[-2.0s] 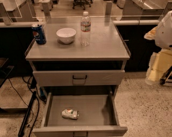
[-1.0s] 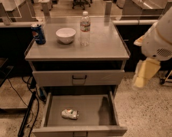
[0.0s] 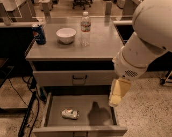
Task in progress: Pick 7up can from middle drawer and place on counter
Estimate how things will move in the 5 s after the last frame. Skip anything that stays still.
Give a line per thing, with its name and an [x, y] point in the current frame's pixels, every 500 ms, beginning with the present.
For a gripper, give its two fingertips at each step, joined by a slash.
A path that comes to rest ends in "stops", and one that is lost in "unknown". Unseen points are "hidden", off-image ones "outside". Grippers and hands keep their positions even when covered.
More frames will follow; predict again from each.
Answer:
yellow-fingered robot gripper: [113, 105]/[113, 62] [107, 107]/[108, 68] [101, 109]/[103, 75] [98, 112]/[100, 80] [92, 115]/[94, 87] [88, 117]/[91, 90] [87, 119]/[90, 92] [84, 120]/[87, 94] [81, 122]/[83, 97] [79, 124]/[82, 100] [75, 126]/[78, 103]

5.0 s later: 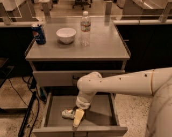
yellow-fingered robot gripper: [75, 126]/[78, 103] [73, 125]/[77, 104] [71, 125]/[75, 104] [70, 124]/[74, 104] [71, 123]/[75, 104] [68, 125]/[72, 105] [64, 123]/[69, 104] [65, 123]/[70, 104] [70, 122]/[74, 105] [69, 123]/[74, 105] [68, 123]/[73, 106]

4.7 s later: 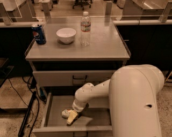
7up can: [70, 114] [70, 114] [70, 114] [70, 114] [70, 114] [70, 114] [70, 114] [70, 114] [70, 115] [73, 114] [75, 113]
yellow-fingered robot gripper: [69, 123]/[73, 106] [67, 123]/[72, 106] [66, 123]/[71, 106] [66, 123]/[71, 106] [66, 124]/[71, 107] [68, 121]/[72, 109] [69, 120]/[72, 109] [69, 119]/[72, 110] [69, 120]/[71, 110] [72, 120]/[74, 110] [74, 120]/[76, 109]

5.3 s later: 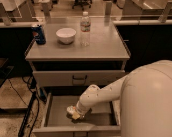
7up can: [76, 112] [82, 110] [88, 108] [94, 106] [99, 104] [103, 98] [107, 91] [108, 89] [111, 81] [114, 72] [117, 66]
yellow-fingered robot gripper: [74, 119]/[77, 108] [80, 117]/[84, 106] [86, 114]/[90, 104] [91, 112]/[96, 102] [96, 111]/[101, 100] [100, 105]/[105, 94] [104, 98]/[109, 87] [105, 96]/[110, 85] [107, 88]/[113, 76] [111, 79]/[116, 67] [113, 74]/[119, 62]

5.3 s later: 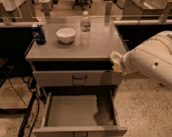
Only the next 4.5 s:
7up can: [119, 63] [119, 54] [118, 52] [113, 44] [110, 43] [108, 44] [106, 47] stops
yellow-fingered robot gripper: [115, 71]/[121, 58] [114, 63]/[121, 50] [113, 60]/[120, 47] [108, 51]/[115, 39] [105, 49]/[112, 37] [103, 50]/[110, 39] [101, 51]/[109, 41] stops

